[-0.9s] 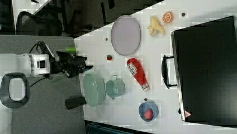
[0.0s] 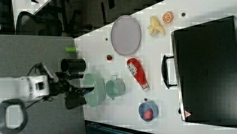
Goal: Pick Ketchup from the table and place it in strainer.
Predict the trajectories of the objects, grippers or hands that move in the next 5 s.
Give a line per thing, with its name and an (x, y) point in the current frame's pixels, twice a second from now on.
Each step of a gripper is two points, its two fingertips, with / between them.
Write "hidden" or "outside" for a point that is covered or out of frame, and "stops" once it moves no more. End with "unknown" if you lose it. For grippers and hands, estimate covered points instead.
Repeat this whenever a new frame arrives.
red ketchup bottle: (138, 74) (138, 74) (138, 74) (138, 74) (138, 74) (138, 74) (130, 74) (118, 75) (104, 79) (91, 83) (79, 87)
robot gripper: (94, 88)/(84, 76) (116, 83)/(105, 78) (124, 75)/(117, 72) (133, 72)/(127, 70) (141, 72)/(134, 70) (142, 72)/(137, 71) (135, 73)/(130, 72) (122, 74)/(118, 73) (108, 78)/(104, 77) (95, 83)/(91, 82) (82, 87)/(79, 86)

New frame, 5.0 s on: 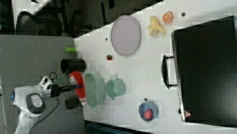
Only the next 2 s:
red ketchup bottle: (78, 87) (85, 88) (92, 90) stops
robot gripper: (82, 87)/(78, 86) (88, 89)/(84, 87) (93, 91)/(90, 89) (89, 88)/(83, 86) (85, 86)/(76, 83)

